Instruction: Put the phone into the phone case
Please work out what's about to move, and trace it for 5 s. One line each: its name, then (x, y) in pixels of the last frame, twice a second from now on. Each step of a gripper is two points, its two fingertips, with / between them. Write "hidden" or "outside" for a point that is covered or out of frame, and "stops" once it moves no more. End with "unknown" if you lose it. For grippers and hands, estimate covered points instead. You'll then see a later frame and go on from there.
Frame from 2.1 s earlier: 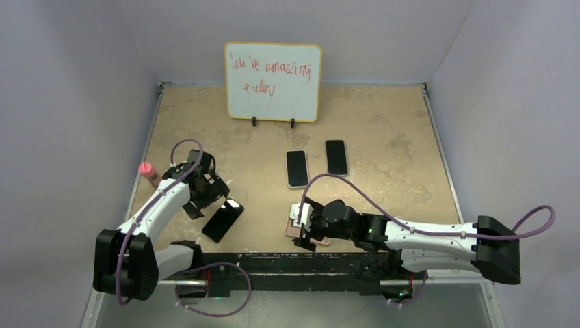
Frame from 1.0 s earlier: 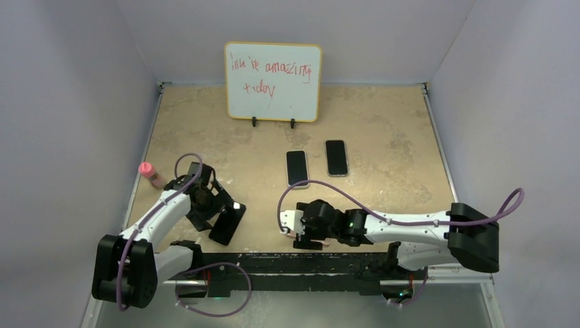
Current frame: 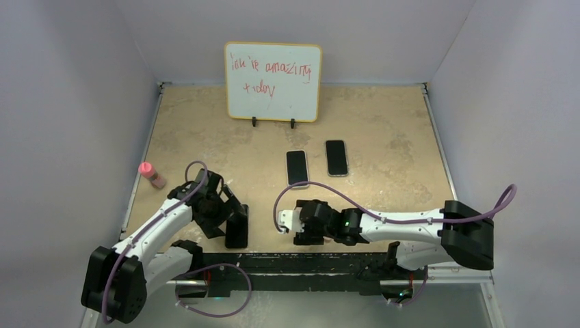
black phone: (237, 227) (240, 227) (247, 224) (256, 218) (258, 216) (259, 214) stops
robot's left gripper: (224, 233)/(245, 214) (229, 238)/(249, 219) (238, 240)/(257, 221) (253, 232)/(273, 214) (263, 212)/(283, 197) (261, 163)/(283, 173) (261, 187)/(263, 210) (267, 193)/(260, 215) (271, 198)/(262, 220) (270, 201)/(261, 222) (272, 204)/(265, 222)
robot's right gripper: (308, 232)/(310, 208) (317, 226)/(319, 202) (304, 223)/(313, 200) (300, 215)/(319, 200) (304, 205)/(326, 203) (320, 205)/(341, 209) (318, 207)/(338, 211) (325, 211)/(345, 215) (327, 211)/(347, 215) (327, 210)/(347, 215) (335, 209)/(354, 215)

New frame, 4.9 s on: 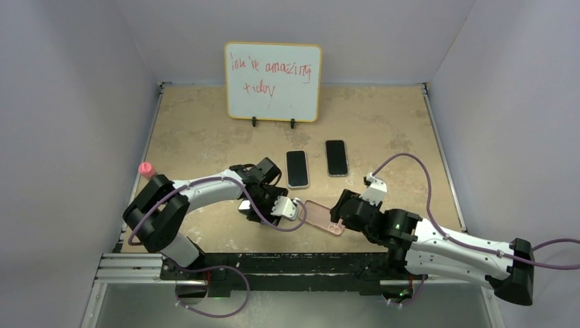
black phone: (261, 212) (261, 211) (264, 211) (268, 210) (274, 209) (276, 209) (278, 209) (284, 210) (294, 212) stops
pink phone case: (323, 217) (323, 217) (322, 217) (306, 216) (298, 221) stops
robot's left gripper: (272, 204)/(264, 222) (270, 202)/(267, 221) (271, 202)/(269, 222) (275, 202)/(273, 223) (281, 201)/(281, 222) (285, 200)/(286, 220) (286, 199)/(287, 219) (286, 195)/(289, 219) (270, 172)/(287, 193) (264, 203)/(278, 204) (267, 219)/(274, 219)
robot's right gripper: (333, 210)/(353, 216) (341, 214)/(356, 220) (337, 220)/(345, 222) (325, 214)/(326, 214) (307, 206)/(314, 205) (297, 195)/(306, 196) (293, 201)/(297, 202) (296, 203)/(296, 203) (305, 205)/(305, 205) stops

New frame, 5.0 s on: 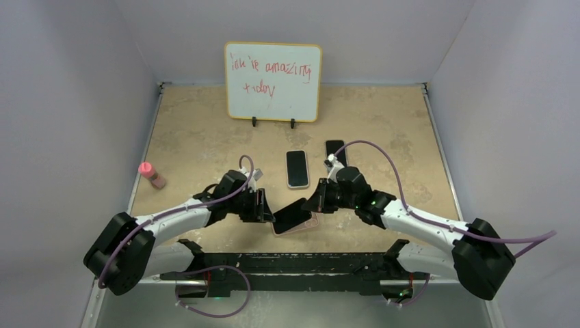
black phone: (292, 216) (292, 216) (293, 217) (294, 217) (295, 215) (296, 216) (298, 218) (299, 218) (303, 225) stops
robot's left gripper: (267, 220)/(274, 219) (268, 221)/(275, 220) (271, 221)/(273, 221) (271, 221)/(272, 221) (272, 219)/(275, 219) (272, 220)/(275, 220) (267, 217)/(274, 216) (273, 208)/(282, 209) (284, 224)/(289, 224) (284, 229)/(288, 229) (280, 215)/(286, 214)
robot's right gripper: (303, 207)/(303, 207) (305, 207)/(305, 207) (307, 208)/(307, 208) (309, 208)/(309, 208) (307, 207)/(307, 207) (307, 205)/(310, 205) (308, 206)/(322, 208) (312, 208)/(328, 212) (310, 212)/(325, 221) (300, 206)/(315, 212) (306, 214)/(322, 221)

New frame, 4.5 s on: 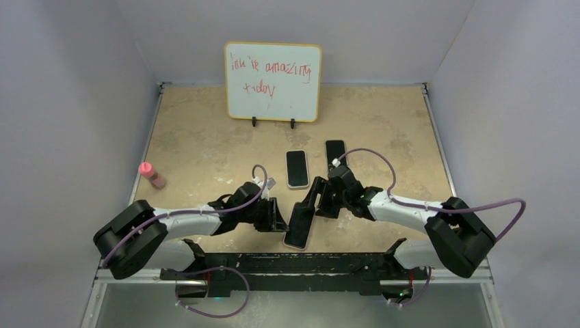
black phone: (300, 226) (299, 226) (297, 225) (291, 222) (288, 220) (288, 220) (289, 216) (294, 207) (293, 218) stops
pink phone case: (300, 226) (299, 226) (297, 225) (291, 222) (288, 220) (288, 220) (289, 216) (294, 207) (293, 218) stops
robot's left gripper: (284, 229)/(289, 228) (280, 215)/(286, 214) (282, 220)/(286, 219) (280, 221)/(282, 221) (278, 223)/(281, 222) (277, 223)/(280, 223) (277, 222)/(280, 222) (275, 185)/(285, 189) (281, 183)/(285, 193) (283, 190)/(285, 200) (284, 196)/(284, 197)
robot's right gripper: (300, 206)/(315, 212) (306, 214)/(321, 221) (291, 213)/(306, 220) (291, 211)/(300, 216) (288, 213)/(294, 216) (291, 215)/(292, 215) (292, 214)/(292, 214) (300, 202)/(300, 202) (298, 213)/(298, 213) stops

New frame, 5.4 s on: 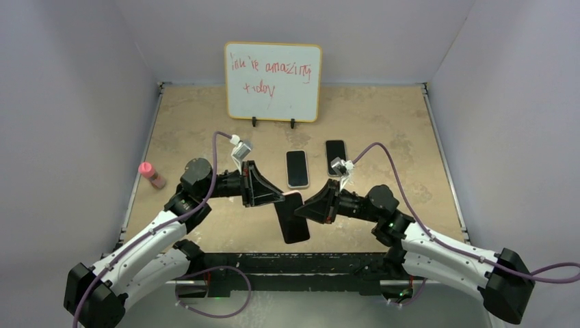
black phone: (292, 217) (292, 221) (293, 211) (292, 201) (290, 199) (291, 191) (292, 189) (273, 175) (262, 179) (256, 183) (256, 183)
pink phone case: (292, 217) (292, 221) (293, 211) (292, 201) (290, 199) (291, 191) (292, 189) (273, 175) (262, 179) (256, 183) (256, 183)
robot's left gripper: (285, 195)/(285, 197) (285, 196)/(285, 198) (282, 189)/(286, 196) (281, 190)/(287, 197) (286, 197)/(287, 198) (287, 191)/(288, 191) (287, 188)/(288, 188) (269, 175)/(271, 175) (258, 178)/(260, 177) (242, 183)/(259, 177) (230, 160)/(251, 160)
robot's right gripper: (294, 210)/(294, 208) (291, 201)/(292, 200) (294, 195)/(294, 195) (298, 182)/(298, 182) (296, 180)/(296, 180) (294, 197)/(298, 195) (295, 201)/(295, 200) (301, 204)/(311, 200) (307, 197)/(324, 194) (314, 201)/(333, 200) (328, 188)/(351, 194)

